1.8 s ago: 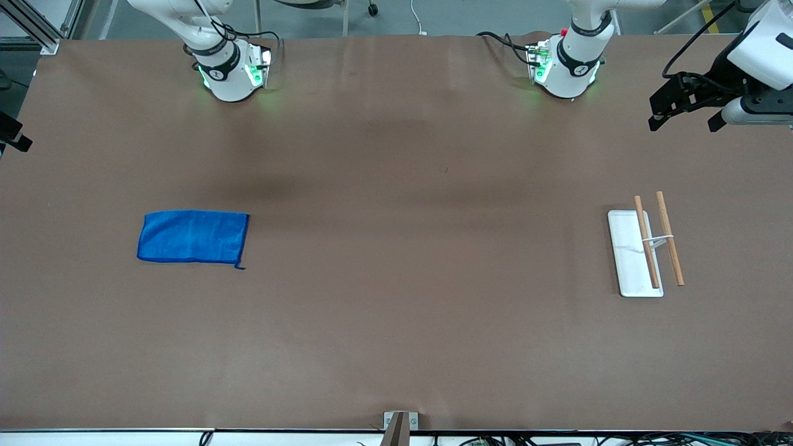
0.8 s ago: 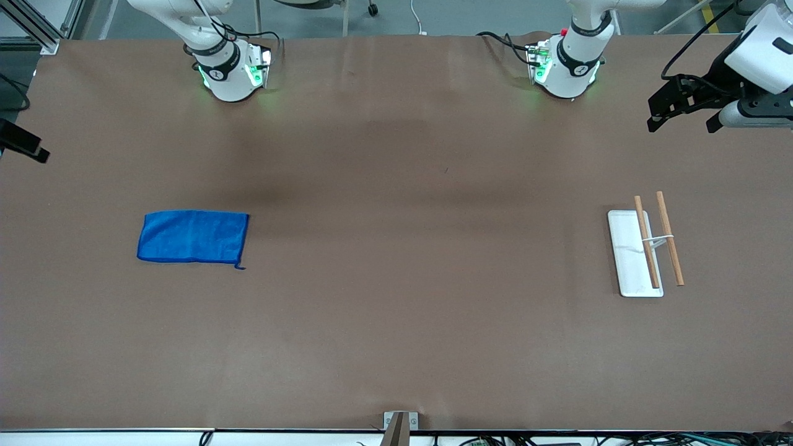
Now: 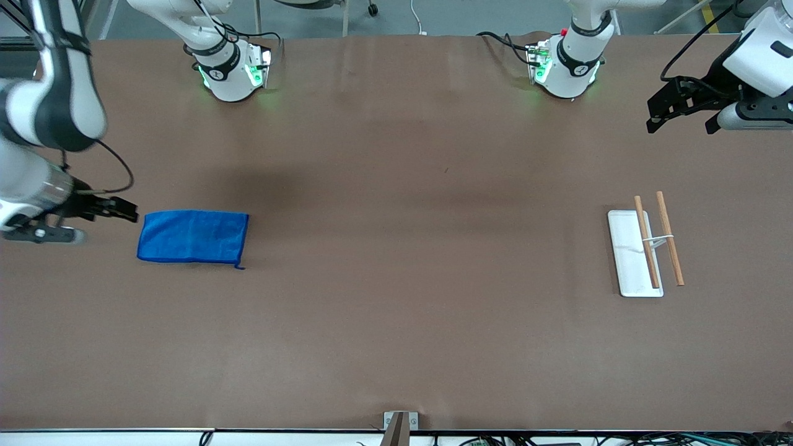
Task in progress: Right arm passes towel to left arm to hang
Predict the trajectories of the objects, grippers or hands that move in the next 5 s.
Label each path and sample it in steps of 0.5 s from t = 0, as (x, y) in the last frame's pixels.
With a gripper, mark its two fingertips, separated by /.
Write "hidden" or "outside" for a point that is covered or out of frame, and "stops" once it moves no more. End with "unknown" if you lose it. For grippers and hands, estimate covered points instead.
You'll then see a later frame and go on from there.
blue towel: (193, 237) (193, 237) (193, 237) (195, 237) (202, 238) (218, 236) (258, 231) (334, 200) (397, 164) (432, 141) (458, 124)
robot's left gripper: (651, 128)/(705, 129) (650, 129)/(704, 130) (650, 129)/(704, 130) (650, 129)/(703, 130) (649, 131)/(702, 131) (639, 134)/(690, 135) (631, 138)/(681, 140) (598, 129)/(635, 141) (564, 133)/(581, 150) (538, 135)/(542, 152) (522, 127)/(517, 144)
robot's right gripper: (96, 217)/(135, 219) (144, 232)/(178, 230) (166, 232)/(195, 229) (180, 232)/(194, 230) (188, 227)/(190, 227) (198, 225)/(199, 225) (246, 219)/(247, 219) (325, 190)/(327, 189) (388, 148)/(389, 146) (437, 117)/(438, 116) (468, 91)/(469, 89)

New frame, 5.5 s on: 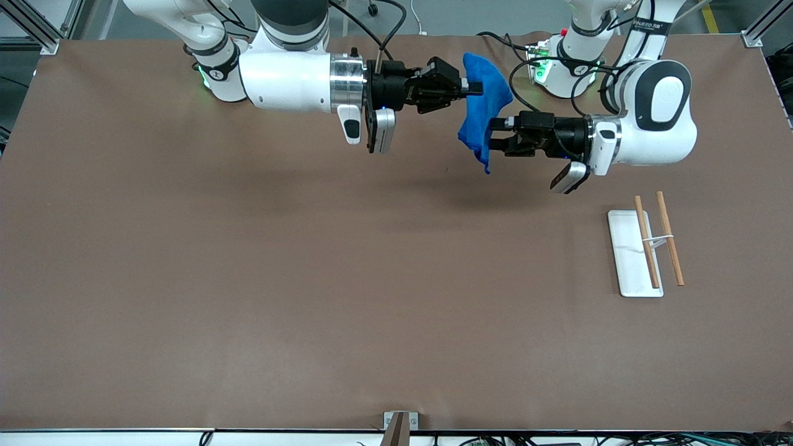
blue towel: (483, 107) (484, 107) (484, 108) (510, 140) (539, 175) (582, 194) (629, 212) (660, 225) (675, 231) (665, 235) (646, 239)
robot's left gripper: (491, 125)/(485, 143) (493, 124)/(488, 138) (491, 132)/(491, 133) (508, 138)/(508, 138) (527, 144)/(527, 144) (568, 163)/(568, 164) (640, 188)/(641, 188) (704, 207)/(705, 207) (735, 221)/(736, 221) (741, 220)/(757, 224) (738, 205)/(778, 211)
robot's right gripper: (482, 91)/(483, 89) (482, 92)/(483, 90) (482, 93)/(483, 91) (482, 94)/(484, 91) (435, 146)/(450, 129) (327, 204)/(349, 191) (202, 234)/(237, 233) (74, 208)/(116, 218) (7, 155)/(55, 168) outside/(38, 159) outside/(37, 162)

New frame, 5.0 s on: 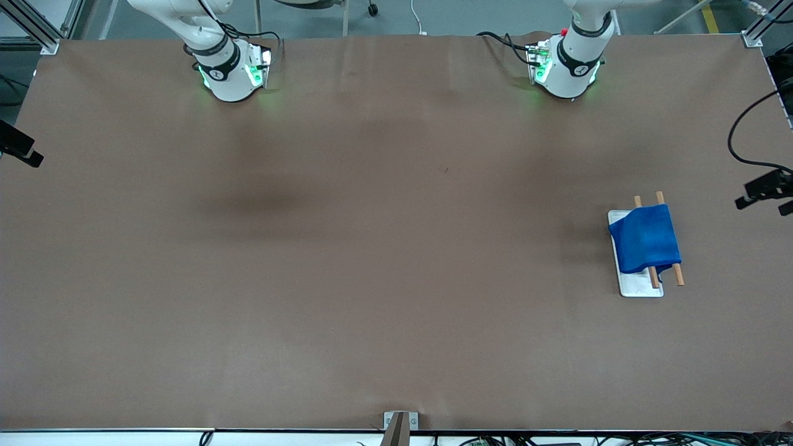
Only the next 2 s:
robot's left gripper: (739, 206)/(779, 212) (664, 174)/(711, 176) (687, 139)/(742, 142) stops

